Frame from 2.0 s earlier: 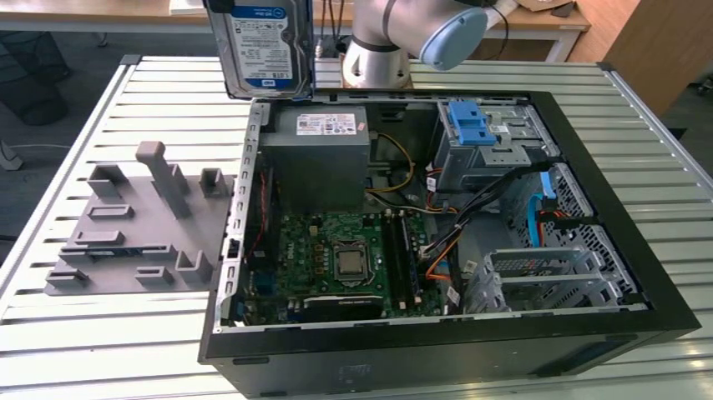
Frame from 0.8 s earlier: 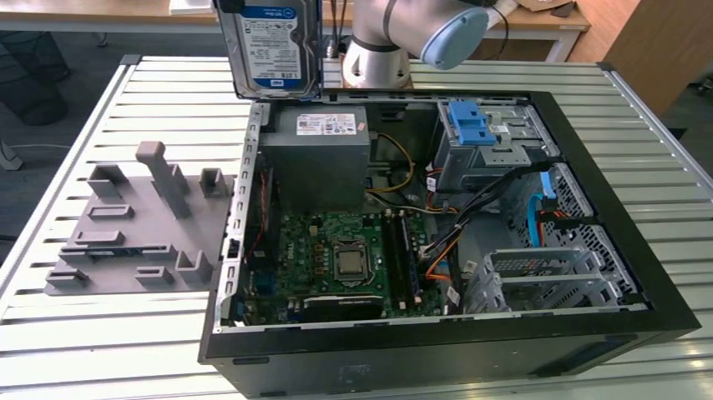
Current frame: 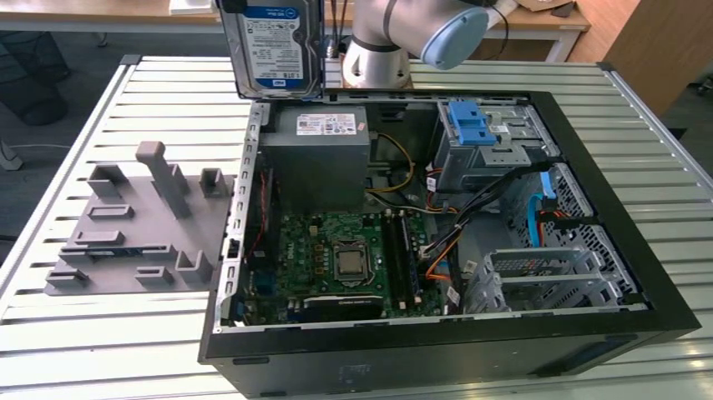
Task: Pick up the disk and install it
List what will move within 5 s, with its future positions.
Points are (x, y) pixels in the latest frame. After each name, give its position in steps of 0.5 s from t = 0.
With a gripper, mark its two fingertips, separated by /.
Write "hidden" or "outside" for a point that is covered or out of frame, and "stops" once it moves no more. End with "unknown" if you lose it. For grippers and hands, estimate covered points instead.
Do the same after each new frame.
hard disk in blue caddy: (273, 37) (274, 37) (275, 37) (276, 38) (278, 39) (280, 40) (282, 41) (284, 42) (288, 46) (300, 49) (314, 50)
gripper: outside/(236, 11) outside/(238, 11) outside/(240, 11) (244, 1)/(240, 12) (244, 1)/(240, 12) (244, 1)/(240, 12) (252, 1)/(249, 13) (252, 6)/(249, 18) (254, 10)/(251, 22) (267, 12)/(264, 24) (282, 12)/(280, 25)

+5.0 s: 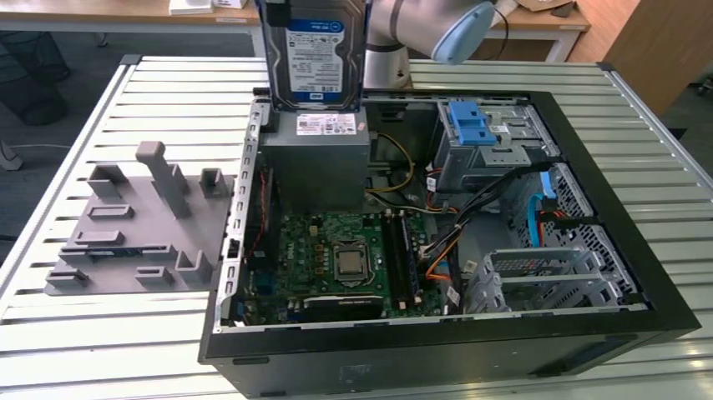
hard disk in blue caddy: (314, 50) (316, 54) (318, 58) (320, 61) (332, 64) (347, 67) (351, 72) (353, 78) (363, 81) (372, 84) (374, 84)
gripper: (282, 12)/(280, 25) (286, 15)/(284, 28) (287, 20)/(285, 33) (288, 26)/(286, 40) (294, 30)/(292, 44) (311, 31)/(310, 45) (318, 34)/(318, 48) (319, 42)/(318, 58) (327, 47)/(327, 62) (339, 48)/(339, 64) (339, 48)/(340, 64)

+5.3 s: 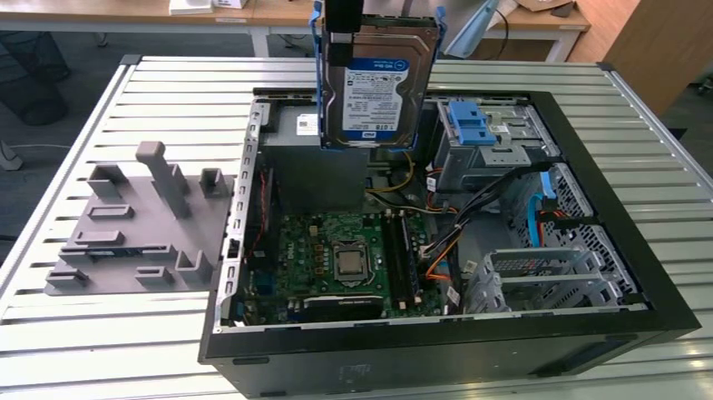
hard disk in blue caddy: (374, 84) (375, 85) (376, 88) (376, 92) (377, 97) (378, 101) (378, 102) (378, 102) (378, 103) (380, 109) (388, 112)
gripper: (339, 48)/(340, 64) (339, 48)/(340, 64) (340, 51)/(340, 66) (340, 55)/(340, 72) (340, 61)/(341, 78) (341, 64)/(341, 81) (341, 65)/(341, 82) (341, 65)/(341, 82) (341, 65)/(341, 82) (342, 71)/(342, 89) (350, 74)/(351, 92)

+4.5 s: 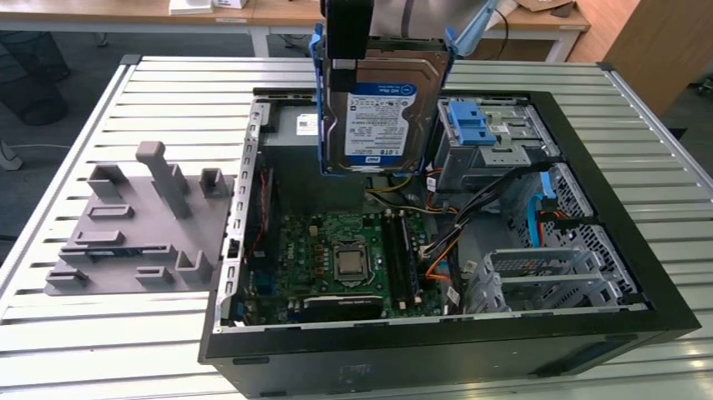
hard disk in blue caddy: (380, 109) (388, 112) (391, 112) (391, 112) (391, 112) (392, 114) (395, 123) (408, 130) (423, 136) (433, 139) (439, 155)
gripper: (342, 71)/(342, 89) (350, 74)/(351, 92) (353, 74)/(354, 92) (354, 74)/(355, 92) (354, 74)/(355, 92) (354, 74)/(355, 92) (355, 82)/(356, 100) (359, 94)/(361, 114) (383, 95)/(386, 115) (393, 99)/(396, 120) (396, 113)/(400, 136)

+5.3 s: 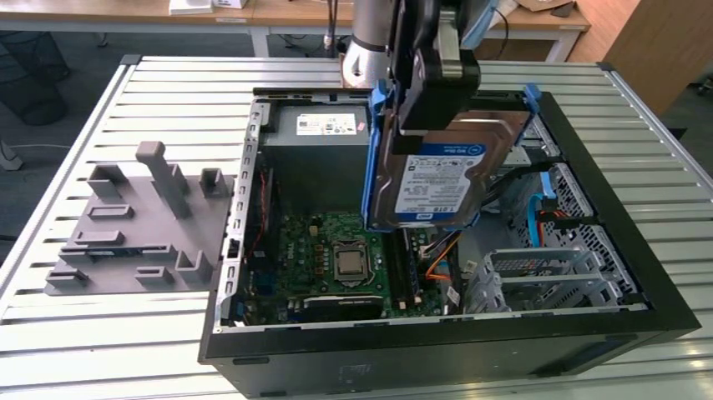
hard disk in blue caddy: (442, 166) (457, 173) (470, 182) (482, 192) (494, 202) (512, 203) (531, 204) (549, 205) (568, 205) (576, 207) (582, 209)
gripper: (398, 123)/(402, 147) (405, 135)/(410, 160) (427, 137)/(433, 162) (437, 145)/(444, 170) (446, 160)/(453, 187) (474, 163)/(483, 191) (502, 164)/(514, 191) (523, 166)/(536, 193) (531, 168)/(544, 195) (548, 170)/(561, 197) (554, 172)/(568, 199)

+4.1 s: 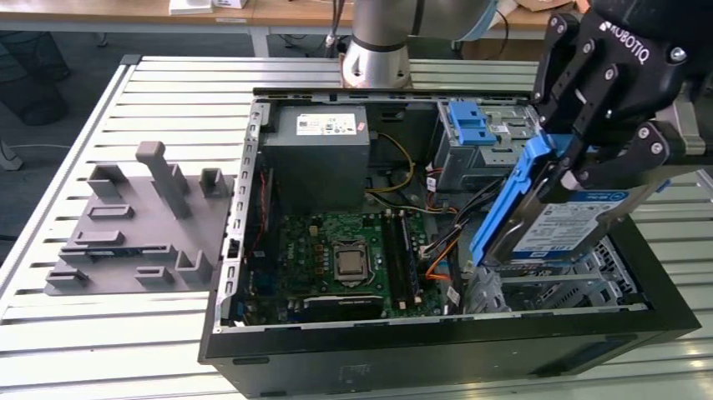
hard disk in blue caddy: (572, 206) (577, 208) (583, 210) (588, 212) (591, 214) (591, 217) (590, 220) (590, 222) (581, 233) (539, 276) (530, 284)
gripper: (534, 168)/(547, 195) (549, 171)/(563, 197) (554, 173)/(568, 199) (557, 176)/(571, 202) (562, 178)/(576, 204) (561, 181)/(575, 208) (558, 186)/(571, 212) (556, 189)/(570, 214) (556, 189)/(569, 215) (551, 191)/(567, 224) (546, 197)/(562, 230)

